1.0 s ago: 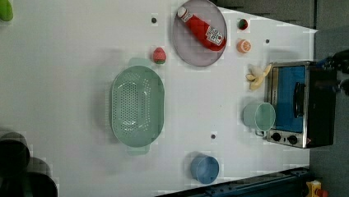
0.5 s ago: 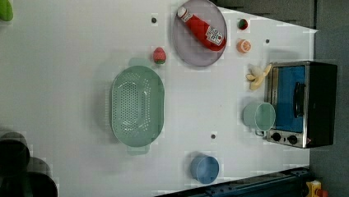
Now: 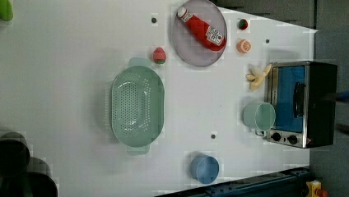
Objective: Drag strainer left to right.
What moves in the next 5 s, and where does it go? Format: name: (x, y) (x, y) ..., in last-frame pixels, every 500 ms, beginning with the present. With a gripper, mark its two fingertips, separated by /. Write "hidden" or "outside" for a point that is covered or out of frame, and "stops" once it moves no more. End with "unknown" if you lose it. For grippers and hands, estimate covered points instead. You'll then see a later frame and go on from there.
green oval strainer: (137, 106) (137, 106) (137, 106) (140, 107) (145, 108) (152, 106) (171, 103) (195, 105) (216, 105) (226, 105) (231, 104)
black robot gripper: (322, 98)/(335, 127) (214, 111)/(228, 140) (155, 108)/(165, 137) (149, 100)/(155, 127) (151, 99)/(155, 125) (159, 97)/(162, 122) (180, 92)/(181, 116) (199, 96)/(200, 119) (219, 96)/(220, 118) (229, 95)/(230, 116) (235, 95)/(236, 115)

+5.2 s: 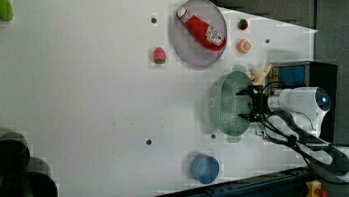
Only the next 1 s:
black robot gripper: (236, 94)/(238, 115) (275, 85)/(279, 108) (304, 78)/(310, 103)

